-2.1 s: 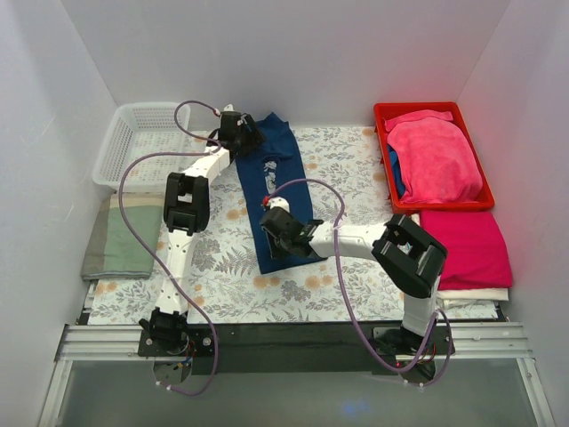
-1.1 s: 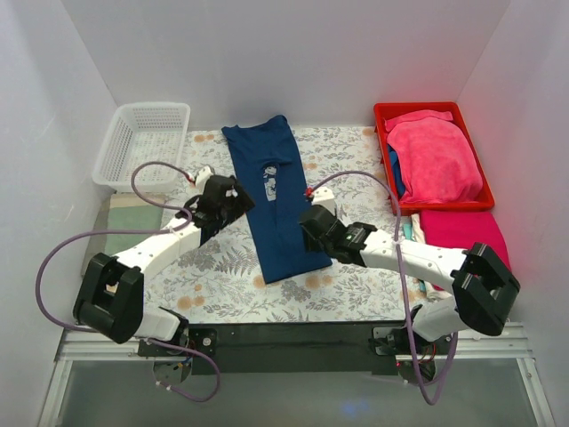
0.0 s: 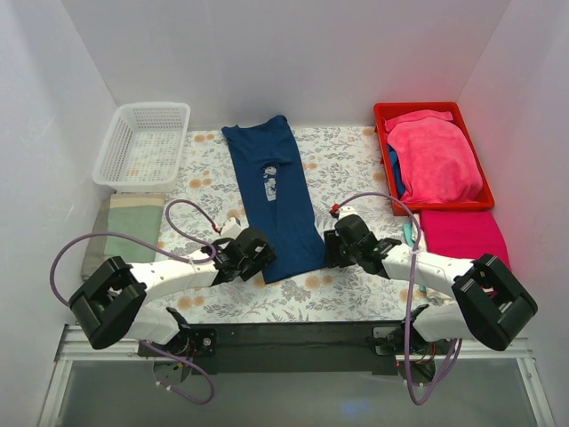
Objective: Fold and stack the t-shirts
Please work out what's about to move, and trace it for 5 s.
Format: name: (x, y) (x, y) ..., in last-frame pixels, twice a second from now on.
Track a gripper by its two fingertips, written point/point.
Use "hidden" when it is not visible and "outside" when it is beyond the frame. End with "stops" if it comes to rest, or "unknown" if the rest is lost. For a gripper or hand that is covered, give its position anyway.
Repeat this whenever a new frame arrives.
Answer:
navy blue t-shirt: (276, 198) (276, 198) (274, 203) (275, 217) (272, 220) (270, 213) (271, 203) (271, 196) (270, 192) stops
robot's left gripper: (258, 269)/(275, 256) (266, 273)/(277, 266) (266, 278)/(268, 277) (251, 297)/(253, 296) (234, 304)/(236, 304) (230, 284)/(232, 284) (241, 237)/(243, 236) (247, 201)/(248, 200) (241, 195)/(243, 194) (233, 171)/(247, 159) (240, 201)/(248, 196)
robot's right gripper: (325, 258)/(337, 255) (323, 258)/(331, 256) (326, 262)/(326, 262) (319, 292)/(319, 292) (313, 293)/(313, 293) (307, 270)/(307, 270) (313, 240)/(313, 240) (305, 201)/(305, 201) (303, 195)/(303, 195) (302, 164)/(305, 164) (300, 208)/(302, 207)

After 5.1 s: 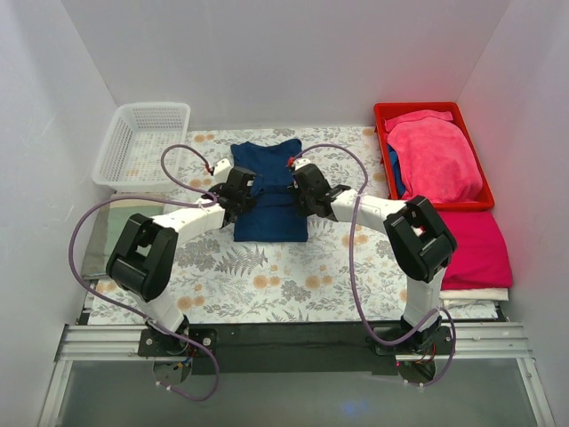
robot's left gripper: (244, 204)/(249, 201) (247, 204)/(250, 203) (247, 188)/(250, 186) (238, 156)/(242, 153) (220, 194)/(236, 185) (231, 239)/(246, 231) (232, 238)/(246, 231) (232, 235)/(245, 229) (235, 234)/(247, 229) (240, 234)/(245, 232) (242, 236)/(243, 235)
robot's right gripper: (297, 209)/(300, 208) (290, 203)/(292, 202) (289, 180)/(292, 180) (305, 165)/(307, 164) (318, 191)/(323, 190) (312, 233)/(317, 231) (305, 231)/(310, 229) (302, 230)/(307, 228) (300, 235)/(305, 233) (300, 237)/(301, 237) (305, 249)/(305, 249)

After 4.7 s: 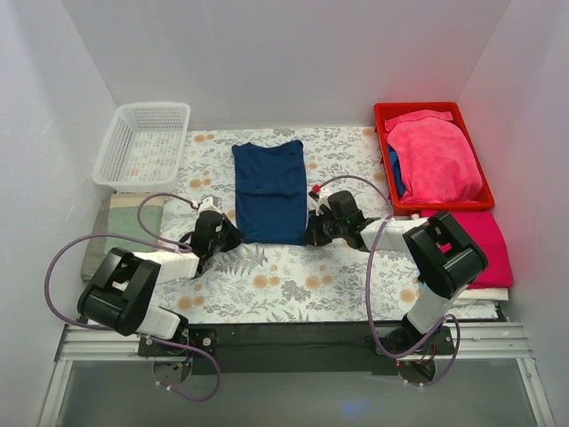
navy blue t-shirt: (270, 193) (270, 204) (267, 216) (264, 224) (263, 223) (265, 221) stops
robot's left gripper: (242, 235)/(244, 234) (243, 233)/(244, 232) (231, 234)/(232, 234) (221, 232)/(222, 230) (222, 220)/(223, 219) (234, 197)/(236, 196) (225, 177)/(242, 166) (239, 181)/(255, 175) (246, 211)/(258, 206) (240, 192)/(252, 187) (237, 194)/(248, 189)
robot's right gripper: (301, 240)/(301, 240) (303, 251)/(303, 251) (308, 246)/(308, 246) (304, 234)/(304, 234) (294, 208)/(294, 208) (299, 193)/(299, 193) (294, 167)/(299, 165) (298, 183)/(303, 181) (286, 201)/(290, 200) (281, 196)/(285, 195) (291, 191)/(294, 190)

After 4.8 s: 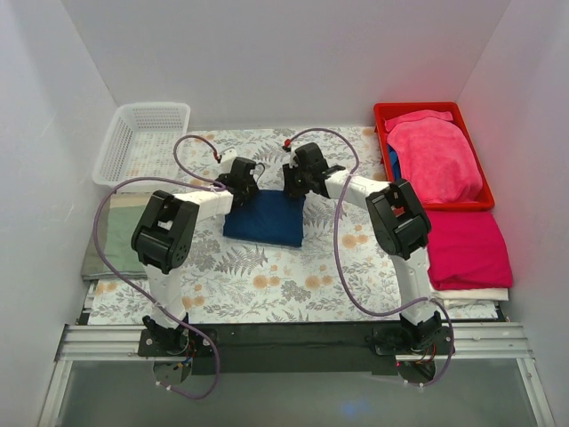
robot's left gripper: (240, 193)/(251, 189) (226, 193)/(237, 187) (223, 173)/(239, 165) (233, 220)/(247, 213) (227, 236)/(241, 227) (220, 242)/(232, 233) (212, 216)/(228, 203) (216, 217)/(234, 206) (212, 217)/(231, 206) stops
robot's right gripper: (285, 192)/(288, 191) (296, 188)/(298, 188) (303, 179)/(310, 177) (292, 216)/(297, 214) (289, 229)/(293, 228) (290, 231)/(293, 230) (286, 220)/(299, 214) (295, 216)/(315, 206) (298, 222)/(315, 217) (283, 220)/(295, 217) (284, 227)/(284, 227)

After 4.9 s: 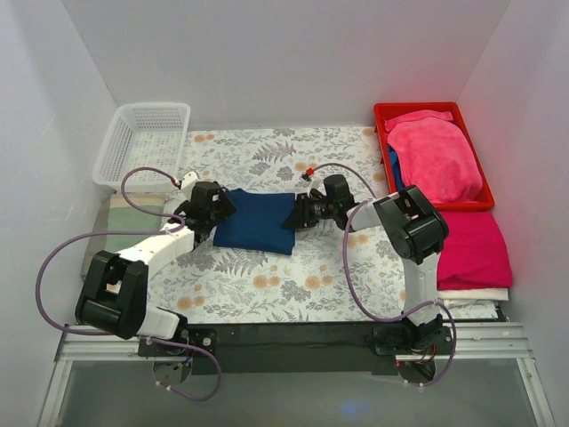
navy blue t-shirt: (255, 222) (285, 229) (325, 235) (369, 227) (402, 222) (426, 234) (447, 237) (460, 237) (464, 237) (465, 241) (465, 242)
robot's left gripper: (212, 216)/(230, 204) (211, 214)/(229, 202) (211, 212)/(229, 200) (215, 209)/(232, 197) (218, 207)/(234, 195) (224, 205)/(240, 193) (226, 203)/(242, 192) (226, 205)/(241, 194) (226, 207)/(242, 196) stops
robot's right gripper: (282, 225)/(284, 225) (303, 233)/(303, 233) (363, 244)/(363, 244) (394, 222)/(394, 222) (431, 210)/(431, 210) (469, 231)/(469, 231) (497, 236)/(497, 236) (504, 238)/(504, 238) (510, 237)/(510, 237) (510, 226)/(521, 229) (445, 193)/(458, 195)

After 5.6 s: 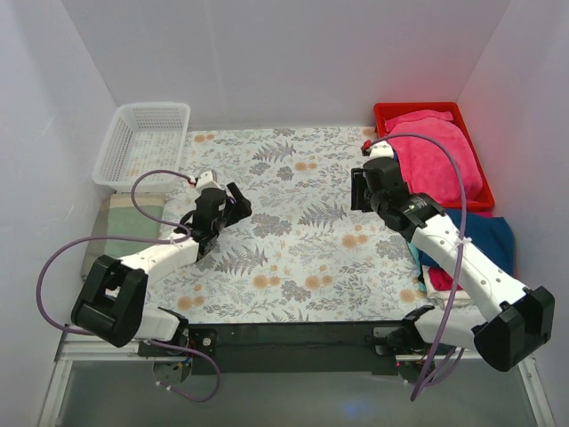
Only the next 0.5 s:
robot's right gripper: (353, 196)/(367, 194) (333, 204)/(345, 200)

